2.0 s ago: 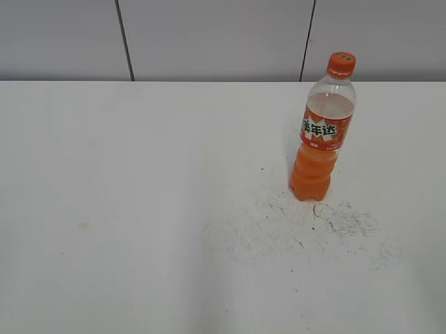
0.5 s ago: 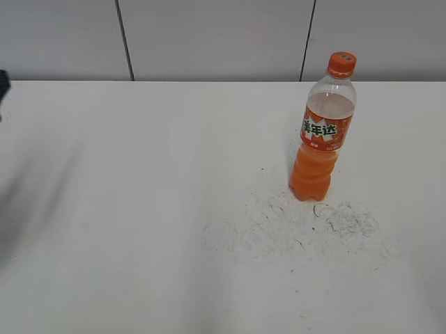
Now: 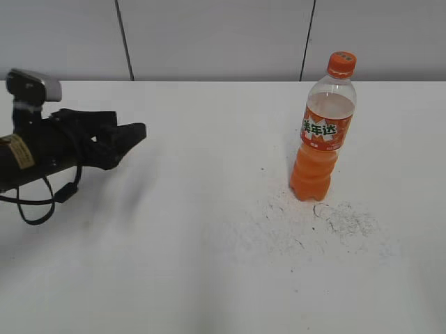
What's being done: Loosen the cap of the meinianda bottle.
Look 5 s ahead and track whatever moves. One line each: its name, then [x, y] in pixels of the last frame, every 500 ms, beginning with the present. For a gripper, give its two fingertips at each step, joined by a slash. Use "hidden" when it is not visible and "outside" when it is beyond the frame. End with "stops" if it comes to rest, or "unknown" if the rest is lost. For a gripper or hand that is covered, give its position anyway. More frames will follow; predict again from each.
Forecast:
orange Mirinda soda bottle: [323, 135] [323, 135] [323, 135] [323, 135] [323, 135] [323, 135] [324, 134] [325, 134] [327, 139] [333, 167] [334, 177]
orange bottle cap: [341, 64] [341, 64] [341, 64] [341, 64] [341, 64] [342, 64] [343, 63] [344, 63] [346, 68] [353, 93] [355, 103]
robot's left gripper: [130, 111]/[154, 123] [211, 116]/[220, 135] [257, 152]/[262, 173] [288, 147]/[299, 173] [310, 157]/[321, 183] [321, 170]/[334, 197] [331, 158]/[345, 186] [334, 167]/[349, 193] [339, 174]/[350, 198] [348, 198]/[351, 227] [350, 210]/[348, 240]

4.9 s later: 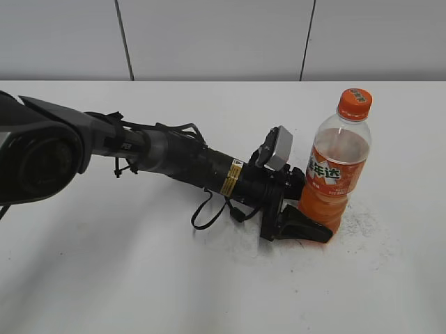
robot's right gripper: outside outside outside [380, 23]/[415, 32] [358, 42]/[396, 46] [348, 99]/[385, 103] [348, 102]/[370, 105] [349, 105]/[366, 103] [352, 108]/[363, 98] [343, 103]/[368, 105] [356, 109]/[359, 95]

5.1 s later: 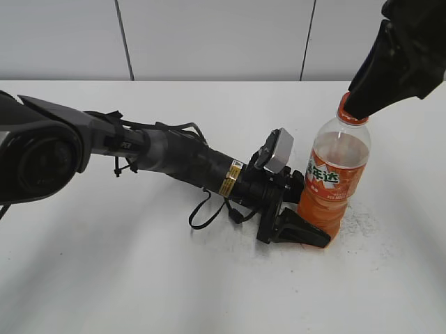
orange bottle cap: [353, 108] [356, 108] [356, 107] [355, 106] [355, 106] [355, 105] [361, 104] [359, 102] [361, 103] [362, 103] [390, 139]
robot's right gripper: [356, 109]/[359, 95] [347, 102]/[375, 102] [357, 108]/[362, 95] [342, 100]/[377, 99] [357, 107]/[364, 95] [338, 99]/[380, 95] [355, 103]/[372, 100] [354, 113]/[364, 91] [343, 98]/[371, 99] [349, 103]/[366, 99] [366, 61]/[381, 54]

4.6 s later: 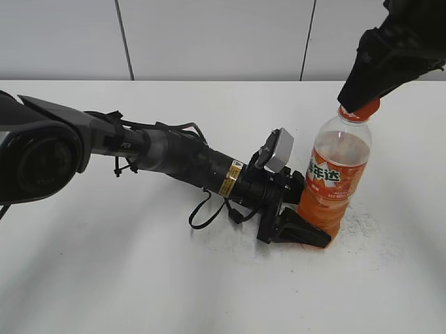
orange bottle cap: [362, 103] [397, 148] [431, 193] [432, 217] [410, 226] [392, 233] stops
robot's left gripper: [350, 216]/[347, 247] [350, 216]/[346, 247] [350, 216]/[346, 247] [350, 216]/[346, 247] [350, 216]/[346, 247] [350, 216]/[346, 247] [348, 214]/[344, 246] [325, 210]/[319, 242] [298, 180]/[293, 205] [267, 113]/[268, 133] [203, 92]/[217, 108]
robot's right gripper: [350, 101]/[365, 95] [381, 55]/[399, 47] outside [402, 211]/[421, 211] [388, 226]/[406, 226] [384, 233]/[407, 233] [379, 230]/[416, 234] [381, 224]/[418, 228] [381, 223]/[418, 228] [385, 208]/[423, 212] [392, 204]/[431, 208]

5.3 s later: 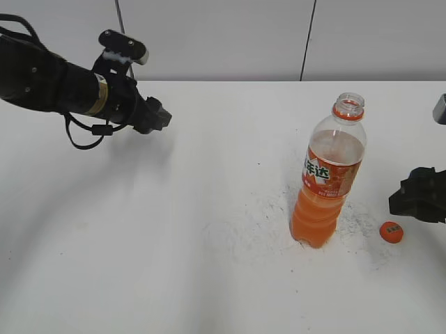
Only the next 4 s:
robot's left gripper: [167, 113]/[187, 123] [126, 117]/[151, 129] [63, 153]/[95, 166] outside/[14, 152] outside stops
robot's right gripper: [397, 206]/[436, 210] [411, 220]/outside [440, 248]/outside outside outside stops

